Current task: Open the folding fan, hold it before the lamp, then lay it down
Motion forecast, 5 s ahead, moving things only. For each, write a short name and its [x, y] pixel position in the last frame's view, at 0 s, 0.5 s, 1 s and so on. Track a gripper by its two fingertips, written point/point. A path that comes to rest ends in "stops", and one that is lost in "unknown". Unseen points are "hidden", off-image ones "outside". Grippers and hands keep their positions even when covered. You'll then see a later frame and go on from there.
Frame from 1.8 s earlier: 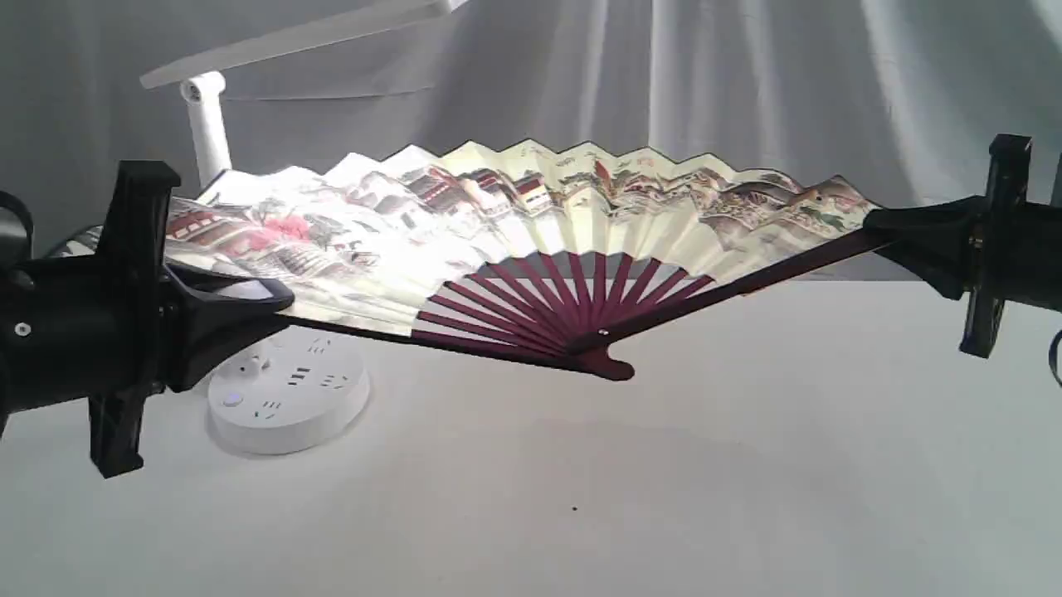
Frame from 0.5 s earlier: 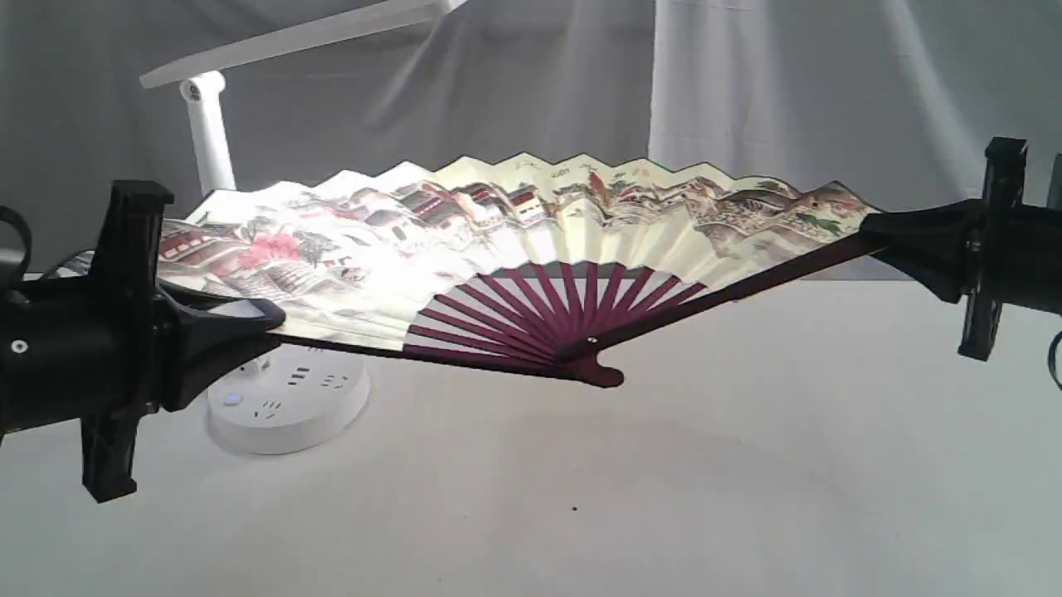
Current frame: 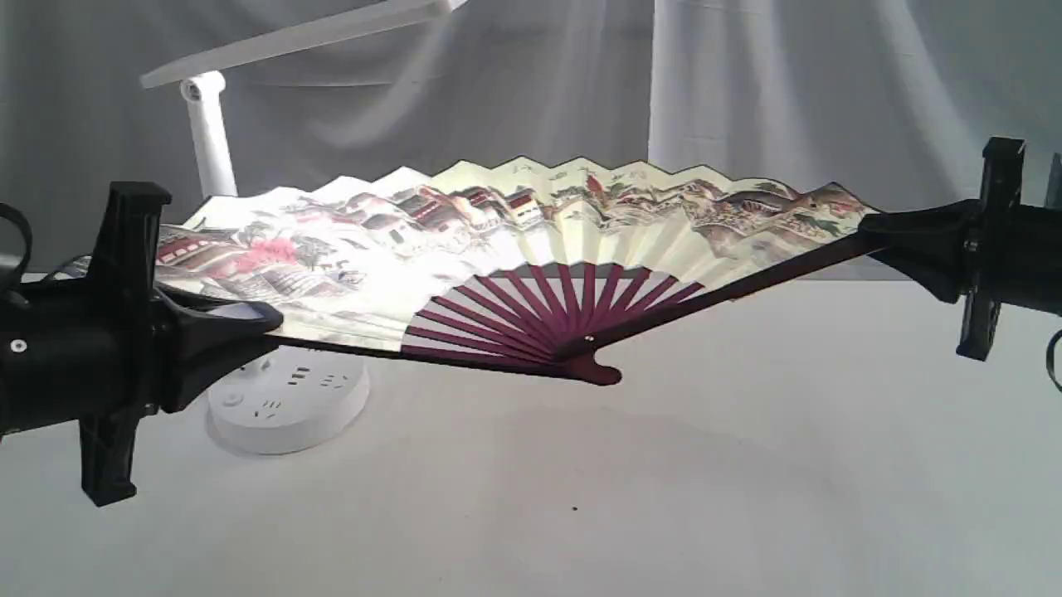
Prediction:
painted folding fan: [494, 262] [483, 197] [458, 186] [462, 186] [466, 185] [471, 183] [494, 202] [525, 253] [554, 332] [572, 340] [581, 347]
robot's left gripper: [273, 319]/[274, 316] [260, 264]/[260, 261] [232, 234]/[233, 230] [236, 234]/[236, 230] [241, 234]/[242, 230] [242, 234]/[242, 230] [274, 244]/[274, 240] [302, 310]/[303, 307] [349, 380]/[351, 375] [348, 437]/[365, 389] [335, 454]/[365, 376]
robot's right gripper: [861, 216]/[861, 226] [855, 144]/[855, 155] [821, 136]/[821, 148] [824, 136]/[824, 147] [832, 134]/[832, 145] [834, 134]/[833, 145] [855, 137]/[855, 148] [870, 182]/[871, 193] [880, 250]/[882, 261] stops

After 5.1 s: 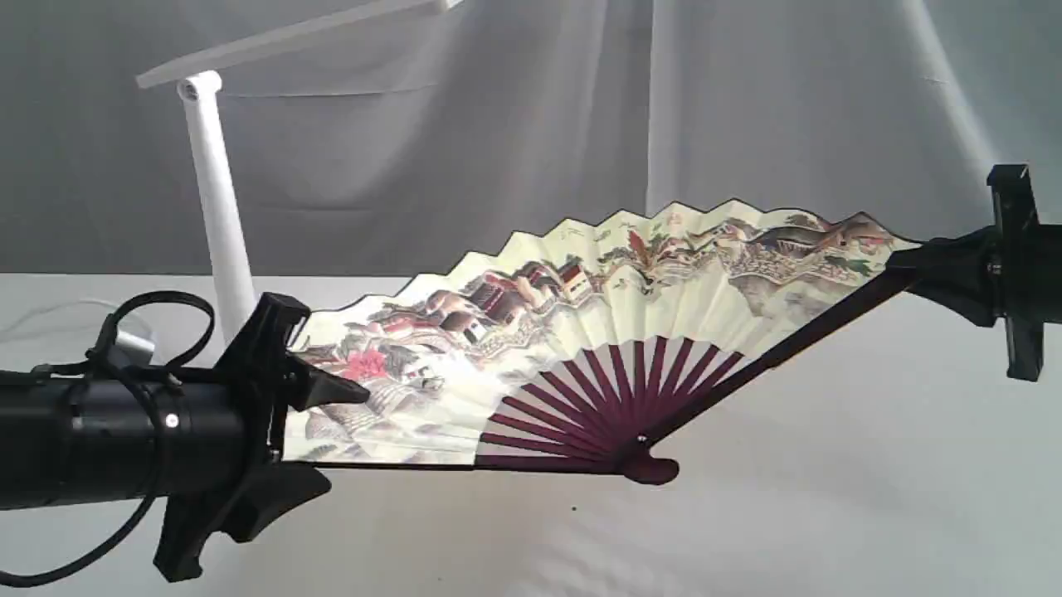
painted folding fan: [582, 348] [604, 418] [601, 463] [595, 484] [596, 491] [606, 483] [612, 480] stops
robot's left gripper: [332, 462]/[367, 378] [315, 508]/[358, 420] [316, 507]/[360, 421] [316, 507]/[360, 421] [317, 507]/[362, 422] [314, 512]/[363, 430] outside/[330, 521] outside/[357, 555] [330, 555]/[377, 488] [271, 484]/[325, 428] [166, 469]/[221, 446]
robot's right gripper: [881, 253]/[883, 261] [881, 282]/[883, 288] [884, 354]/[887, 360] [886, 400]/[892, 409] [883, 431]/[903, 455] [891, 393]/[907, 419] [888, 371]/[912, 416] [886, 342]/[912, 386] [874, 340]/[899, 384] [854, 344]/[877, 388] [889, 335]/[926, 365]

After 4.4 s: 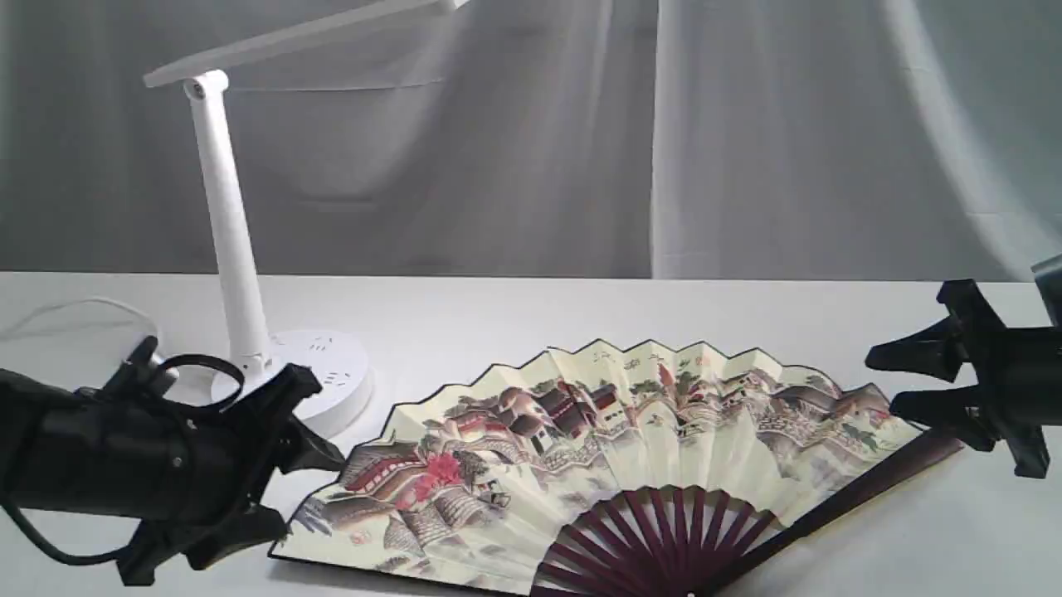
robot's left gripper: [293, 500]/[345, 440] [194, 448]/[244, 419] outside/[64, 500] [29, 474]/[76, 473] [72, 470]/[72, 470] [70, 474]/[70, 474] [73, 468]/[73, 468] [29, 432]/[29, 432] outside outside outside
robot's right gripper: [859, 344]/[883, 387] [876, 335]/[909, 370] [901, 361]/[951, 369] [936, 353]/[995, 353] [1020, 444]/[1027, 444] [1043, 494]/[1045, 494] outside outside outside outside outside

